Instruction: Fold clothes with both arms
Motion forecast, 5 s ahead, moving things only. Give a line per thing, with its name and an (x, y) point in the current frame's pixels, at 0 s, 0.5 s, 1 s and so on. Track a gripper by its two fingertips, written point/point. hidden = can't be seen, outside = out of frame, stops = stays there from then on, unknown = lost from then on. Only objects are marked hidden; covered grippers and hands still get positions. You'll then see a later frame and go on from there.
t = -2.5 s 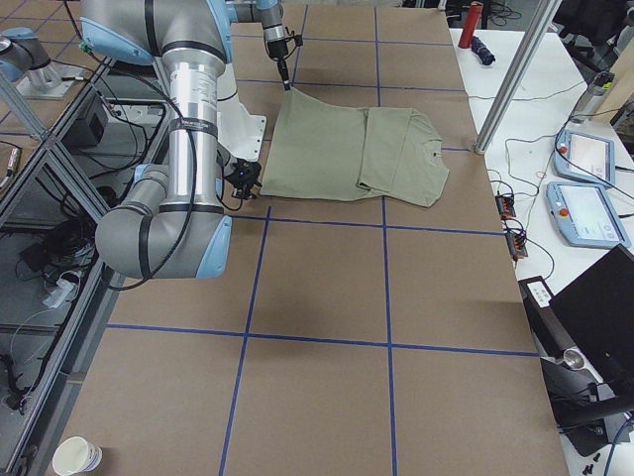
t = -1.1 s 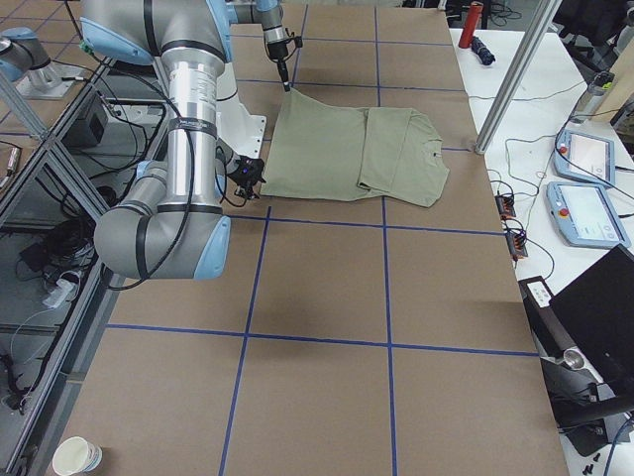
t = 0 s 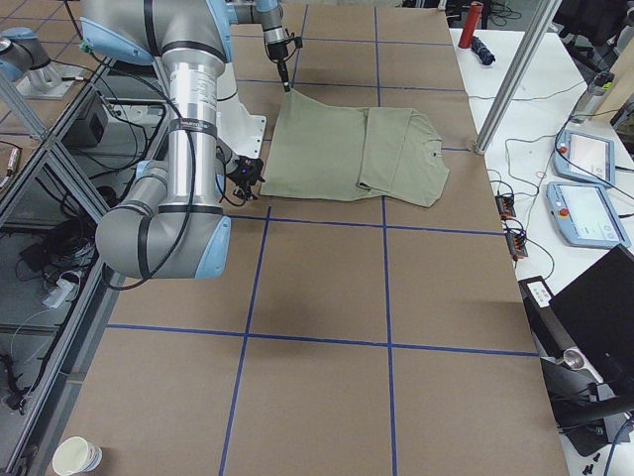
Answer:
olive green shirt: (351, 153) (351, 153) (350, 152) (345, 148) (342, 145) (350, 145) (358, 145) (365, 145) (371, 148) stops
robot's left gripper: (288, 94)/(288, 94) (288, 94)/(288, 94) (288, 94)/(288, 94) (288, 92)/(288, 92) (271, 63)/(271, 63) (298, 61)/(298, 61) (346, 70)/(346, 71) (374, 79)/(374, 79) (390, 92)/(390, 92) (399, 95)/(399, 96) (401, 97)/(401, 97)
robot's right gripper: (264, 182)/(257, 199) (263, 186)/(258, 199) (262, 192)/(261, 194) (265, 184)/(265, 185) (256, 151)/(256, 152) (294, 134)/(294, 134) (355, 146)/(355, 146) (391, 157)/(391, 158) (409, 178)/(409, 178) (413, 182)/(413, 183) (413, 186)/(413, 186)

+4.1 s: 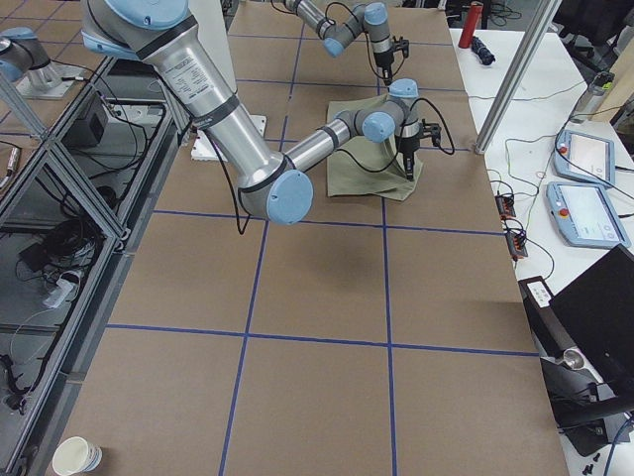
olive green shirt: (372, 149) (373, 150) (374, 151) (374, 151) (374, 151) (374, 151) (374, 151) (374, 151) (376, 147) (383, 133) (389, 119)
robot's left gripper: (392, 93)/(392, 94) (400, 96)/(400, 96) (401, 96)/(401, 98) (394, 88)/(392, 97) (366, 86)/(364, 94) (343, 101)/(344, 106) (340, 105)/(341, 109) (338, 107)/(339, 110) (337, 107)/(337, 107) (362, 86)/(362, 86) (409, 76)/(409, 76)
robot's right gripper: (411, 180)/(411, 180) (413, 184)/(413, 184) (414, 185)/(414, 187) (416, 175)/(419, 189) (419, 171)/(424, 189) stops

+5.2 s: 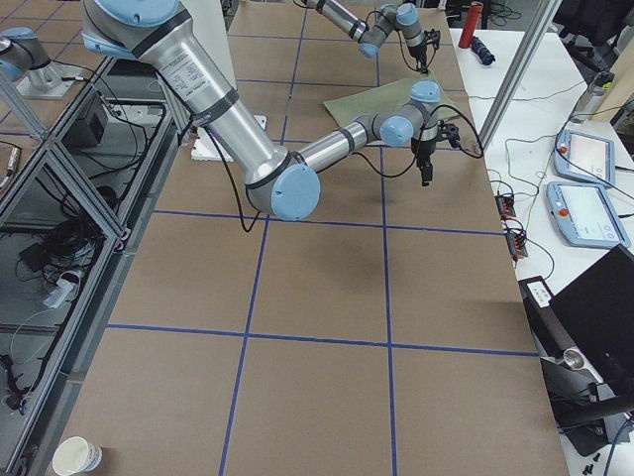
robot's left gripper: (424, 75)/(424, 75) (430, 70)/(428, 76) (420, 62)/(416, 72) stops
robot's right gripper: (420, 168)/(425, 186) (418, 149)/(420, 166) (412, 126)/(409, 142) (398, 127)/(395, 138) (394, 133)/(393, 142) (392, 135)/(391, 144) stops

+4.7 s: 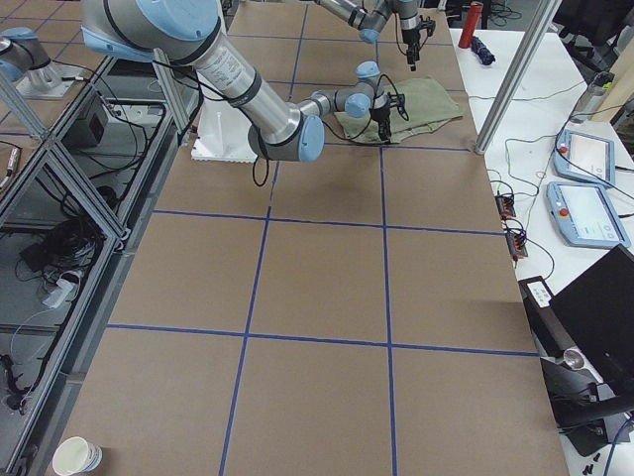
olive green shirt: (398, 111) (396, 113) (395, 114) (389, 119) (372, 135) (360, 146) stops
robot's right gripper: (389, 137)/(388, 144) (389, 140)/(389, 141) (387, 136)/(387, 136) (365, 147)/(365, 147) (332, 157)/(332, 157) (322, 160)/(321, 161) (329, 141)/(329, 153) (320, 138)/(326, 150) (306, 147)/(314, 157) (300, 155)/(305, 162) (301, 160)/(303, 163)

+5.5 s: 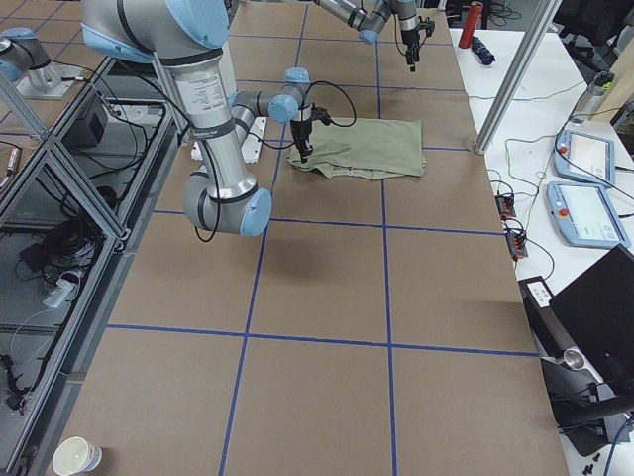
robot's left gripper: (417, 64)/(412, 73) (417, 65)/(412, 74) (416, 65)/(412, 74) (404, 71)/(402, 78) (356, 89)/(357, 92) (311, 102)/(314, 103) (296, 112)/(299, 114) (297, 118)/(300, 120) (296, 119)/(299, 121) (293, 122)/(295, 123) (292, 122)/(294, 124)
robot's right gripper: (305, 162)/(305, 162) (293, 171)/(293, 171) (285, 167)/(285, 170) (315, 142)/(315, 159) (332, 130)/(329, 151) stops

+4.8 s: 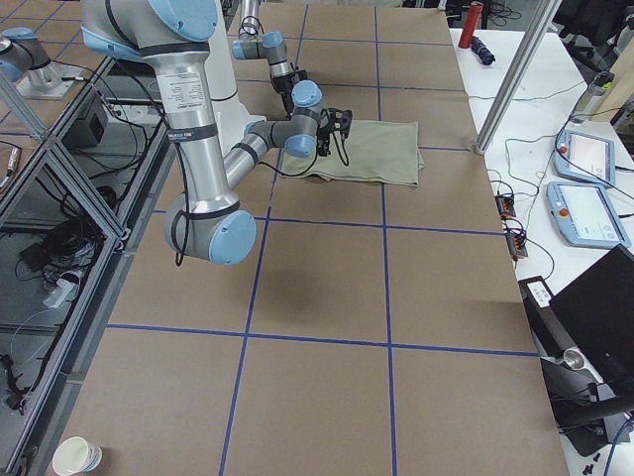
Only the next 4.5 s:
robot's left gripper: (292, 122)/(294, 124) (292, 122)/(294, 123) (294, 120)/(296, 122) (295, 121)/(296, 122) (295, 121)/(296, 121) (295, 120)/(295, 120) (295, 120)/(295, 120) (295, 120)/(295, 120) (294, 118)/(294, 118) (279, 89)/(279, 89)
robot's right gripper: (334, 131)/(329, 154) (334, 131)/(329, 154) (334, 131)/(329, 153) (334, 135)/(327, 157) (316, 144)/(302, 161) (299, 154)/(284, 168) (298, 154)/(283, 167) (296, 158)/(291, 163) (297, 156)/(297, 157) (290, 127)/(289, 128)

